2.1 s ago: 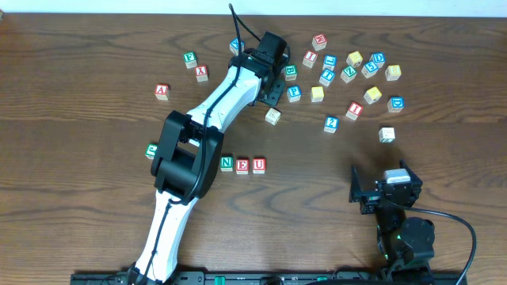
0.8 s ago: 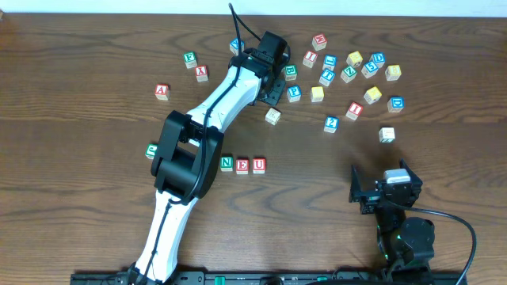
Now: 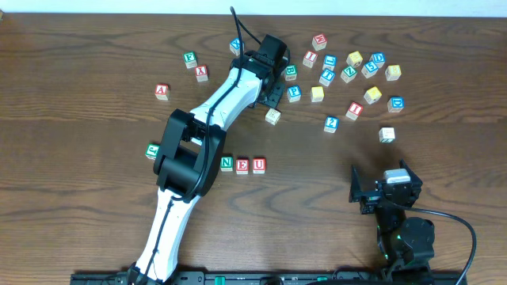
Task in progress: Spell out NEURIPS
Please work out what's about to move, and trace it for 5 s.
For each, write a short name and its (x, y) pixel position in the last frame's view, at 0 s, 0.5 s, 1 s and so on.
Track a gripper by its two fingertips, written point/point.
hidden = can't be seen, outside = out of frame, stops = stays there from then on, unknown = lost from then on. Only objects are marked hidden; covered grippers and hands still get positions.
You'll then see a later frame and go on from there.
robot's left gripper: (260, 91)/(272, 97) (260, 90)/(272, 96) (261, 91)/(270, 96) (262, 89)/(270, 93) (261, 91)/(269, 95) (260, 92)/(268, 96) (260, 79)/(269, 83) (261, 81)/(270, 84) (280, 98)/(290, 102) (276, 102)/(285, 106) (275, 104)/(284, 107)

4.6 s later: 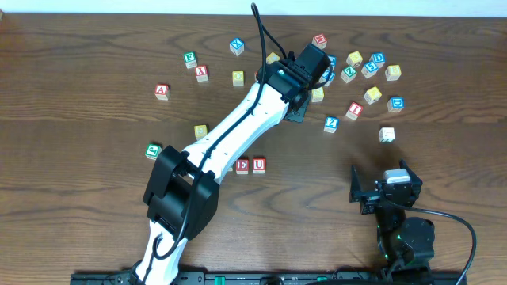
robot's left gripper: (276, 102)/(285, 106) (275, 105)/(284, 108) (265, 125)/(275, 127) (275, 149)/(285, 150) (271, 159)/(280, 160) (269, 162)/(279, 162) (267, 164)/(277, 164) (270, 161)/(280, 161) (269, 164)/(279, 164) stops

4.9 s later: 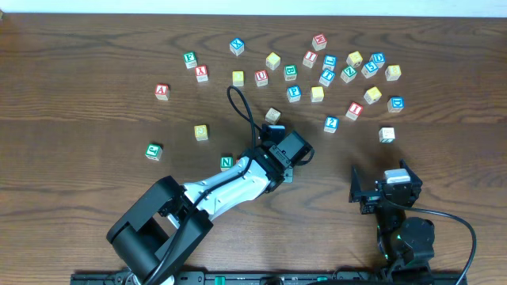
robot's left gripper: (268, 164)/(277, 165) (267, 164)/(277, 165) (266, 164)/(278, 165) (266, 163)/(279, 164) (266, 162)/(280, 163) (265, 159)/(279, 161) (270, 147)/(284, 149) (271, 140)/(285, 142) (240, 117)/(255, 119) (207, 107)/(223, 109) (173, 103)/(189, 102)

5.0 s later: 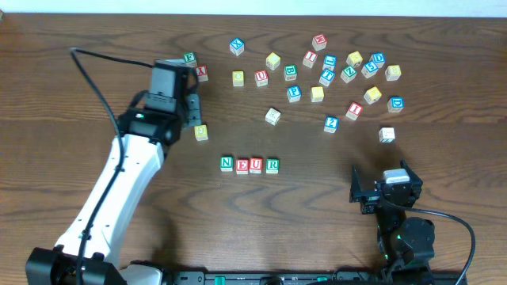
robot's left gripper: (173, 103)/(189, 102) (166, 101)/(182, 100) (159, 98)/(191, 98) (155, 98)/(195, 97) stops
robot's right gripper: (355, 167)/(398, 160) (356, 164)/(400, 157) (354, 157)/(399, 147) (345, 81)/(391, 67) (341, 72)/(383, 72) (360, 45)/(399, 56) (348, 70)/(379, 84) (352, 75)/(382, 96) (347, 92)/(374, 110) (354, 103)/(378, 119) (347, 98)/(369, 112)

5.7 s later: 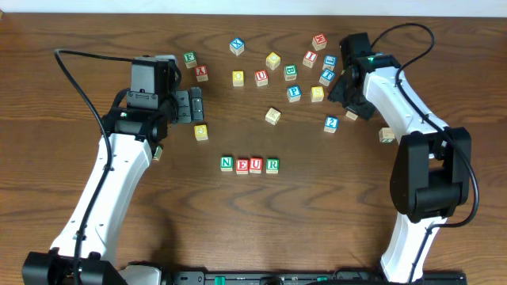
robot's right gripper: (340, 98)/(362, 110) (350, 96)/(371, 109) (353, 98)/(370, 108) (353, 98)/(370, 108) (351, 102)/(368, 111) (352, 101)/(369, 110) (353, 101)/(369, 110) (351, 104)/(367, 112) (353, 105)/(365, 111) (353, 105)/(365, 111) (349, 104)/(361, 110)

